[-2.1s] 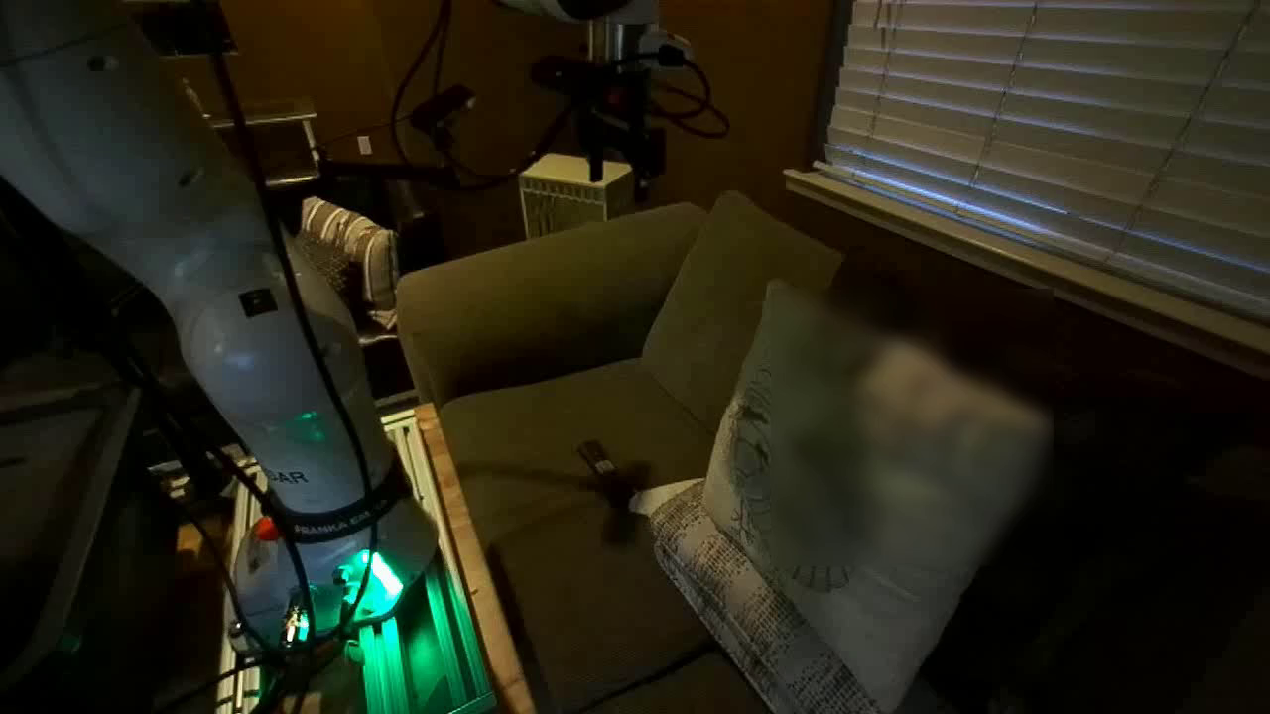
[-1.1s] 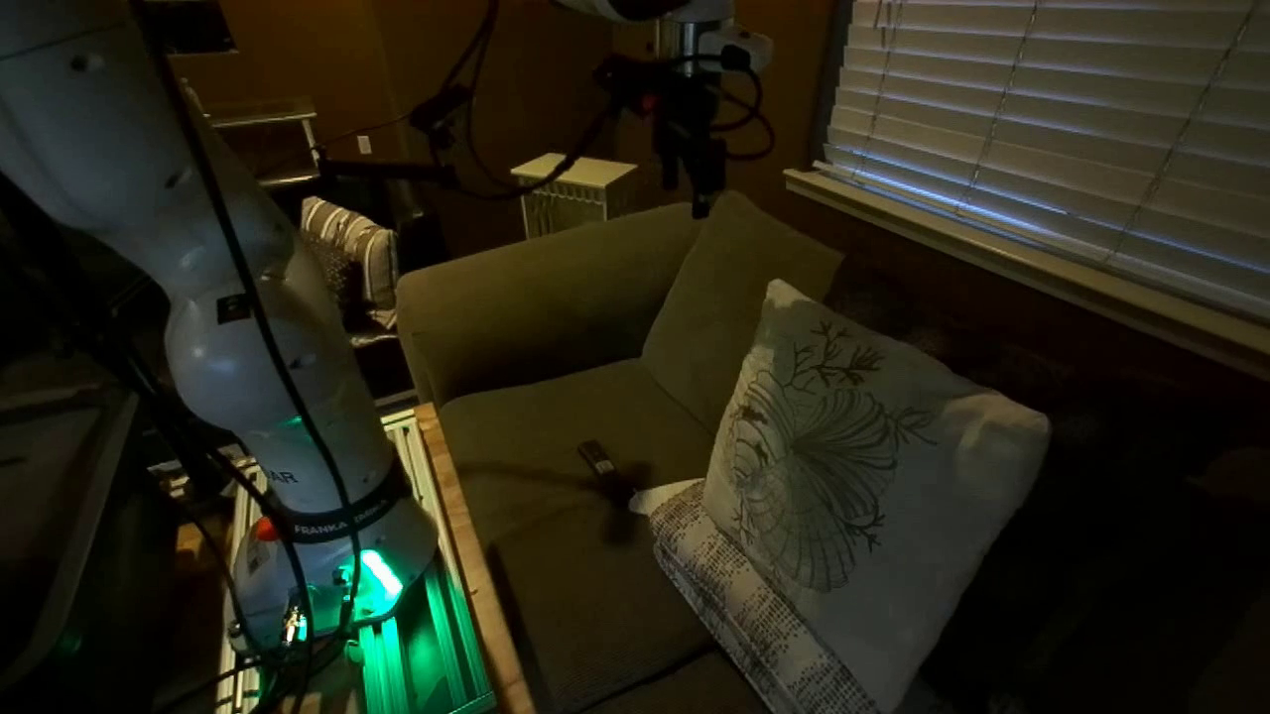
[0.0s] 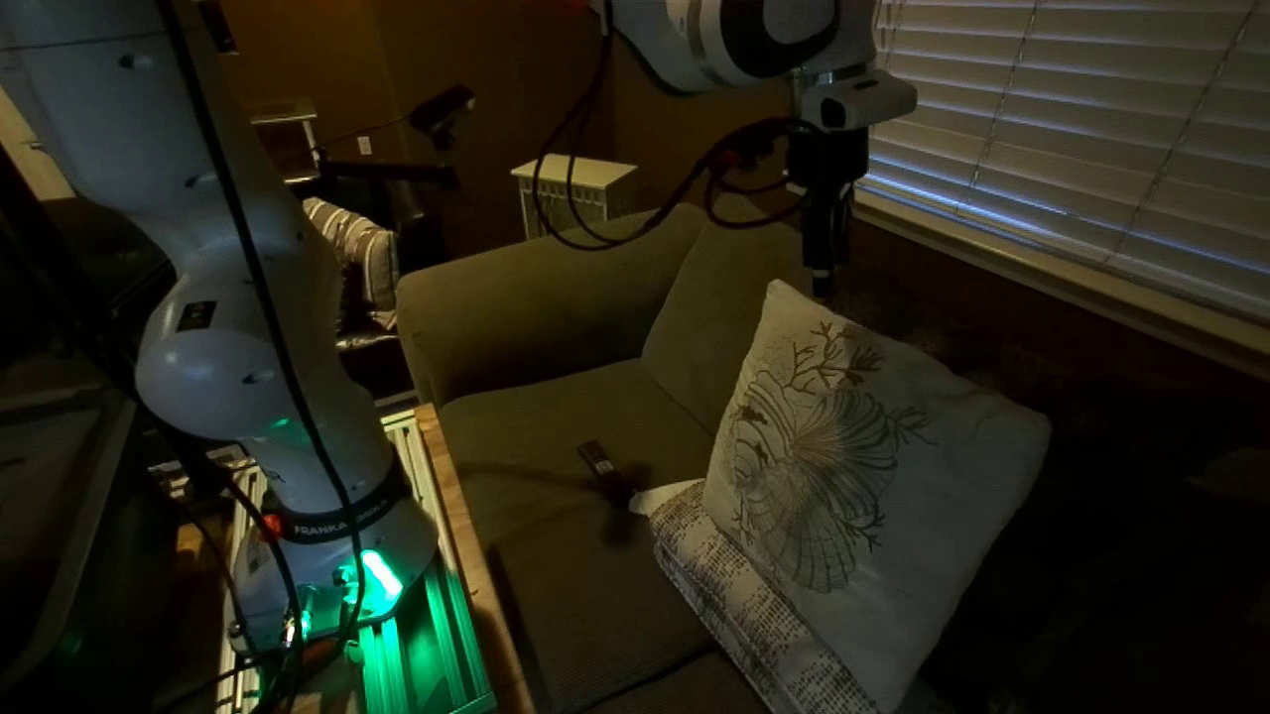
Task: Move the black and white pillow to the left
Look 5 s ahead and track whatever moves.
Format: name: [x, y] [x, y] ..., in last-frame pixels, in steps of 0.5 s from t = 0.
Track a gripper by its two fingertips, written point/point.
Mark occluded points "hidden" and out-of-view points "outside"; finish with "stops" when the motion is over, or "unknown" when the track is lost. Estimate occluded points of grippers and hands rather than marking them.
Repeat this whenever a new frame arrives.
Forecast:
black robot gripper: [822, 296]/[835, 268] [850, 315]/[865, 284] [853, 326]/[871, 295] [845, 341]/[869, 306] [848, 352]/[876, 314] [866, 355]/[892, 318] [885, 359]/[908, 323] [900, 363]/[921, 327] [909, 367]/[929, 331] stops

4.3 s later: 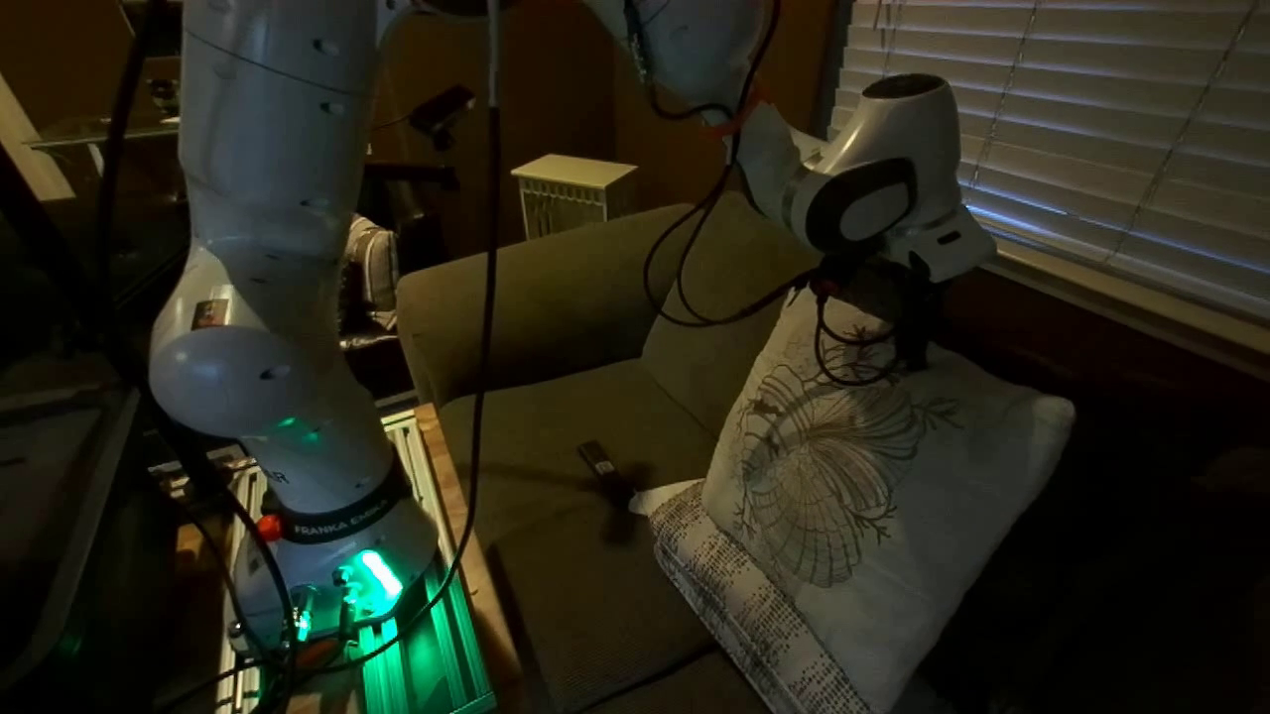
black robot gripper: [913, 369]/[933, 333] [911, 363]/[931, 332] [909, 358]/[930, 330] [907, 352]/[928, 329] [900, 344]/[923, 323] [895, 338]/[918, 319] [891, 335]/[913, 318] [888, 341]/[914, 319] [891, 354]/[921, 322] [896, 365]/[926, 328] [912, 368]/[937, 332]

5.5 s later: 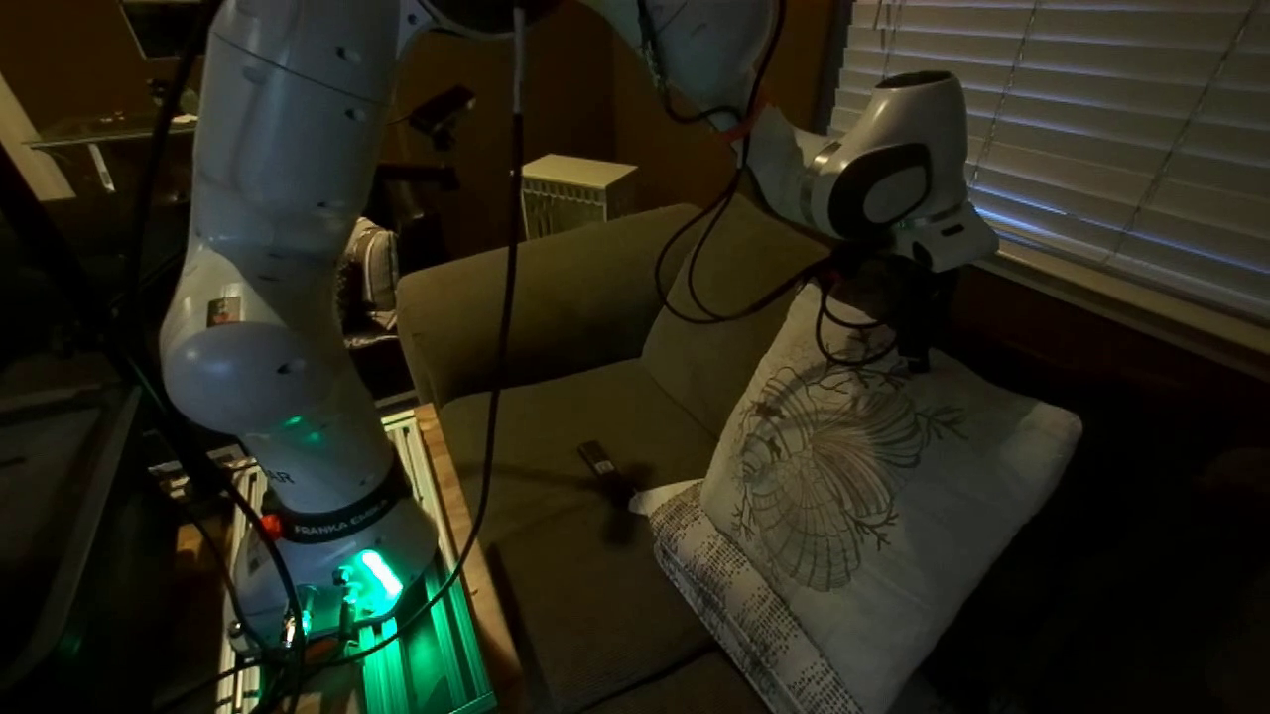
white pillow with seashell print: [875, 482] [874, 480] [872, 478] [867, 474] [853, 467] [822, 442] [778, 401] [730, 364] [703, 357] [686, 363] [669, 369]
black pillow: [974, 490] [973, 490] [971, 488] [967, 482] [953, 467] [922, 437] [876, 397] [829, 364] [800, 357] [779, 362] [758, 367]
black robot gripper: [917, 373]/[941, 337] [915, 376]/[936, 345] [913, 375]/[928, 354] [904, 367]/[913, 356] [885, 349]/[893, 339] [852, 322]/[859, 313] [803, 286]/[811, 278] [754, 252]/[764, 245] [724, 246]/[734, 239] [702, 253]/[712, 245] [680, 260]/[690, 252]

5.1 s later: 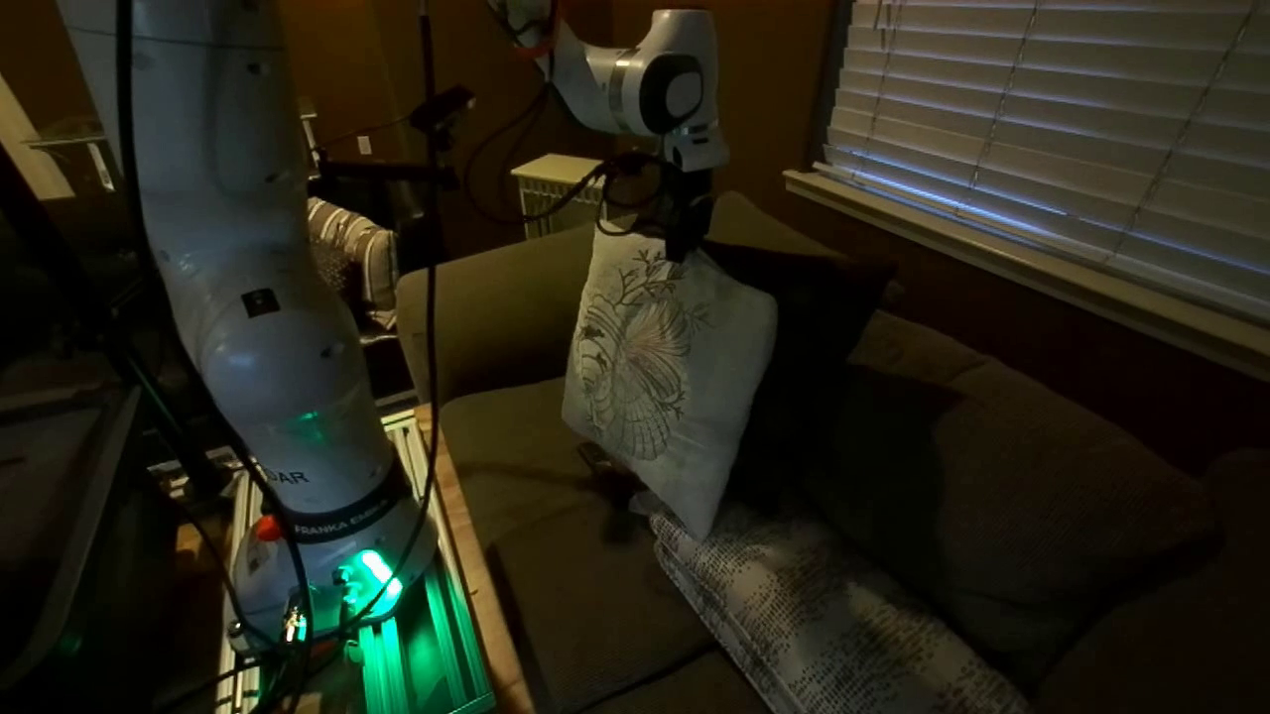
white pillow with seashell print: [665, 371] [651, 354] [638, 338] [633, 329] [633, 326] [635, 328] [639, 332] [643, 338] [647, 347] [649, 352] [649, 359]
black pillow: [752, 369] [741, 355] [729, 341] [722, 335] [719, 333] [719, 338] [720, 345] [722, 352] [724, 361] stops
black robot gripper: [675, 262]/[685, 254] [665, 246]/[676, 239] [655, 230]/[666, 224] [651, 223]/[663, 218] [651, 222]/[663, 216] [654, 229]/[666, 223] [658, 238]/[670, 232] [663, 247]/[675, 241] [670, 257]/[682, 251] [673, 265]/[686, 259] [674, 264]/[690, 261]

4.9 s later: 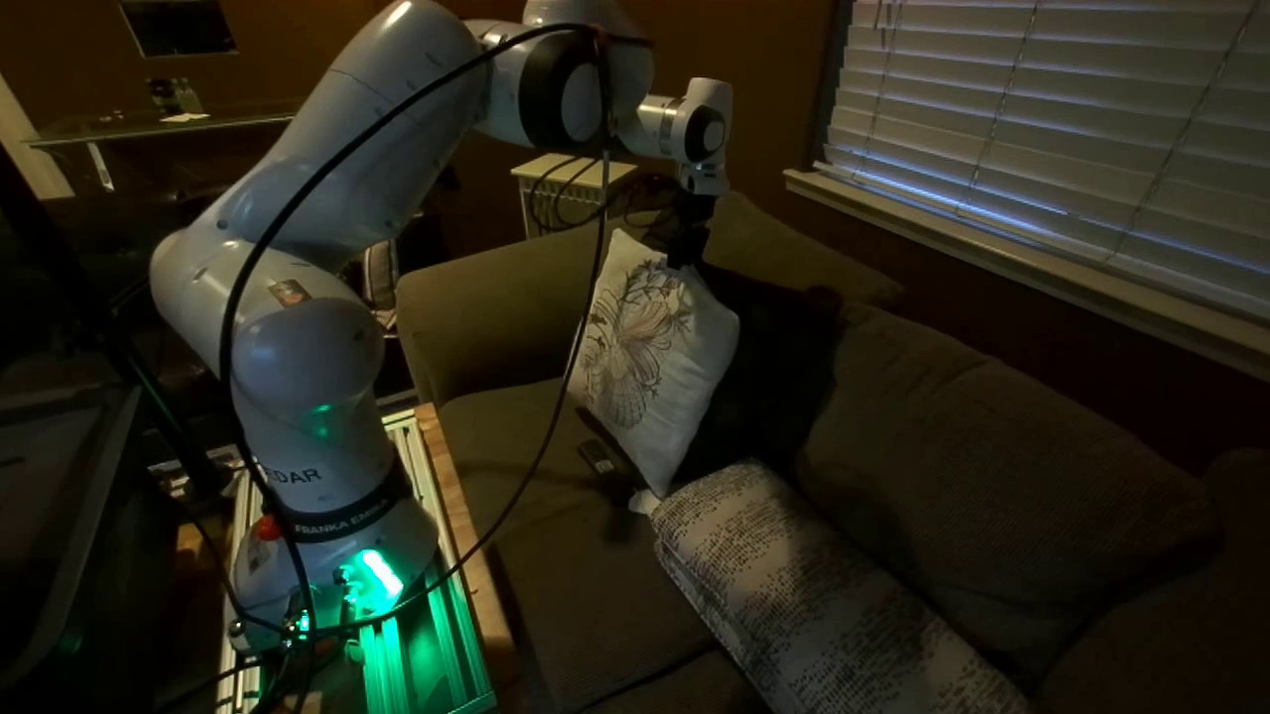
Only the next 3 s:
black robot gripper: [673, 268]/[689, 262] [678, 253]/[693, 258] [684, 243]/[701, 241] [688, 234]/[701, 226] [685, 221]/[682, 214] [692, 215]/[670, 215] [699, 210]/[670, 206]

